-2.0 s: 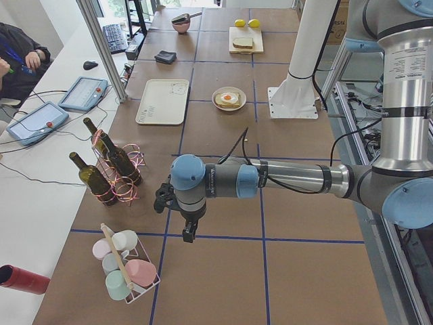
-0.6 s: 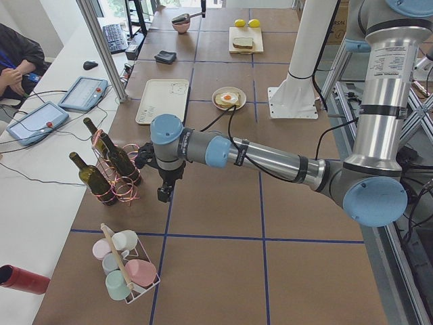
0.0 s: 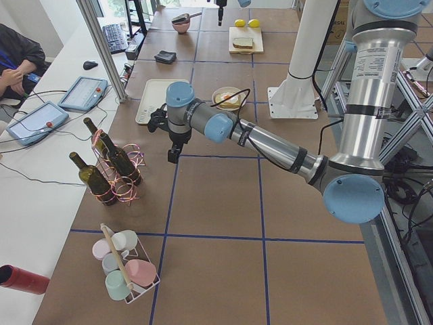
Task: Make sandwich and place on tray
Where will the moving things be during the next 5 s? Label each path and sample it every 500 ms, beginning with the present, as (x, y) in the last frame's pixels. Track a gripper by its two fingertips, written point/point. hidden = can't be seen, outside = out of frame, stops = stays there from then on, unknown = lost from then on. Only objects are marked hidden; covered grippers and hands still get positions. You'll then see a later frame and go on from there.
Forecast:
robot's left gripper: (175, 162)/(185, 145) (189, 139)/(196, 122) (194, 127)/(200, 110) (195, 123)/(201, 106) (195, 122)/(201, 106) (195, 123)/(201, 107) (195, 123)/(201, 107) (195, 123)/(201, 107) (195, 124)/(201, 107) (195, 124)/(201, 107) (193, 119)/(199, 102)
robot's right gripper: (221, 28)/(221, 24) (232, 32)/(233, 28) (239, 38)/(240, 33) (242, 43)/(243, 38) (243, 43)/(243, 38) (244, 43)/(244, 39) (246, 43)/(246, 40) (246, 43)/(246, 42) (245, 43)/(245, 42) stops

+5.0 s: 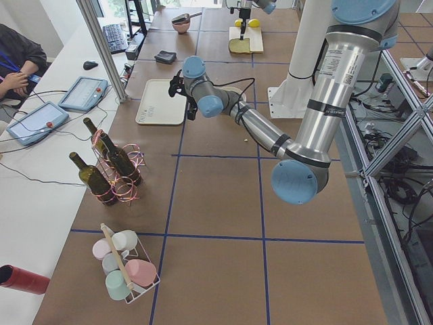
plain bread slice: (239, 46) (231, 51) (229, 67) (229, 84) (229, 90) (229, 94) stops
robot's left gripper: (193, 119)/(199, 102) (190, 116)/(197, 100) (183, 119)/(190, 103) (184, 121)/(190, 105) (191, 122)/(194, 106) (199, 119)/(201, 103) (213, 117)/(214, 103) (225, 112)/(225, 105) (230, 112)/(231, 107) (231, 112)/(231, 109) (231, 113)/(231, 110)
robot's right gripper: (242, 42)/(242, 42) (234, 48)/(234, 48) (226, 62)/(226, 62) (232, 80)/(232, 80) (231, 86)/(231, 86) (229, 87)/(230, 86) (223, 78)/(225, 74) (220, 66)/(222, 59) (218, 60)/(218, 53) stops

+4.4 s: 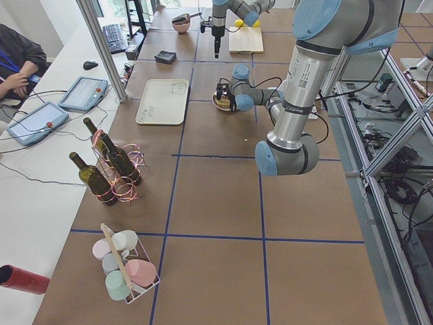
plain bread slice: (227, 96) (227, 95) (227, 94) (224, 93) (204, 87) (183, 80) (171, 82) (165, 88) (160, 94) stops
round white plate: (229, 99) (229, 98) (229, 97) (226, 95) (206, 90) (186, 84) (174, 86) (169, 92) (164, 99) stops
toast with fried egg: (228, 100) (228, 99) (228, 98) (226, 96) (205, 90) (185, 85) (173, 86) (168, 93) (163, 100) stops
robot's left gripper: (231, 112)/(231, 108) (231, 113)/(231, 110) (231, 113)/(231, 111) (230, 105)/(230, 105) (223, 95)/(223, 94) (201, 93)/(201, 93) (179, 94)/(179, 93) (176, 103)/(175, 102) (174, 105)/(174, 105) (183, 112)/(177, 102) (191, 119)/(188, 104)
robot's right gripper: (217, 60)/(218, 52) (217, 59)/(218, 52) (218, 59)/(218, 52) (218, 57)/(218, 50) (218, 50)/(218, 43) (217, 39)/(216, 33) (215, 24)/(212, 18) (215, 17)/(213, 11) stops

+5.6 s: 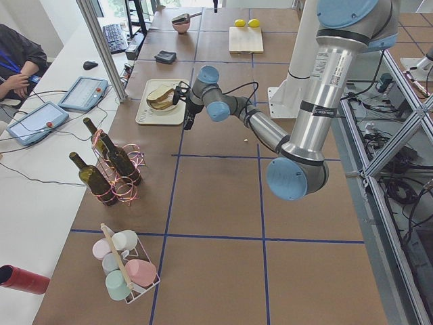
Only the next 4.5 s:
robot's left gripper: (186, 129)/(189, 115) (166, 146)/(173, 132) (158, 181)/(171, 167) (172, 210)/(184, 193) (185, 223)/(193, 201) (196, 233)/(203, 210) stops
robot's right gripper: (217, 15)/(217, 9) (219, 11)/(219, 6) (221, 8)/(220, 2) (221, 6)/(221, 1) (222, 6)/(221, 2) (222, 7)/(223, 3) (223, 5)/(224, 1) stops

